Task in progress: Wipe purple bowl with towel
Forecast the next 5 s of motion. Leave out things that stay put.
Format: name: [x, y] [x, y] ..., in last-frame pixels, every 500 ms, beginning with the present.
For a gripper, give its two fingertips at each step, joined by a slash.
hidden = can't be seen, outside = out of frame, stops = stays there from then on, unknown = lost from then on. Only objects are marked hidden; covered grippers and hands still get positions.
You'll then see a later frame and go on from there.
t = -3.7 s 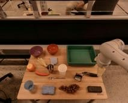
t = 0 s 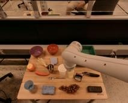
robot's right gripper: [70, 77]/[63, 63] [64, 75]/[58, 62] [60, 73]/[54, 61] [57, 70]/[51, 60] [50, 63]/[49, 61] [47, 59]/[46, 58] [50, 59]/[47, 54] [53, 58]/[48, 47] [52, 60]/[46, 48] [53, 59]/[46, 49] [55, 60]/[48, 50]

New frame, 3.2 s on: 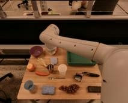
small grey-blue folded towel: [54, 61] [54, 61] [54, 61] [53, 61] [53, 61] [53, 61] [53, 61] [53, 61] [53, 61] [52, 60] [52, 58]
robot's right gripper: [52, 58]/[48, 50] [53, 59]/[47, 48] [53, 59]/[46, 49] [54, 60]/[46, 50] [55, 60]/[48, 51] [55, 62]/[48, 53] [56, 63]/[48, 56] [56, 64]/[49, 57] [56, 64]/[50, 58] [54, 62]/[52, 60] [53, 60]/[53, 60]

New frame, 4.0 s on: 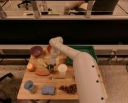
small grey-blue folded towel: [53, 61] [52, 60] [52, 58] [51, 57] [50, 56] [50, 54] [49, 53] [48, 52] [48, 51] stops
robot's right gripper: [56, 64]/[50, 58] [54, 62]/[52, 60] [53, 60]/[53, 60] [52, 55]/[52, 54] [50, 51]/[49, 50] [49, 50]/[49, 49] [49, 49]/[48, 49] [49, 49]/[49, 49] [49, 49]/[48, 49] [48, 50]/[47, 49] [49, 50]/[49, 49]

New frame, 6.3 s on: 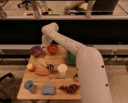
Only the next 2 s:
small grey-blue folded towel: [43, 46] [38, 48] [32, 49] [32, 50] [34, 49]
robot's right gripper: [43, 46]/[43, 45] [38, 45]/[38, 45] [33, 48]/[32, 48] [33, 49]/[33, 49] [35, 49]/[34, 49]

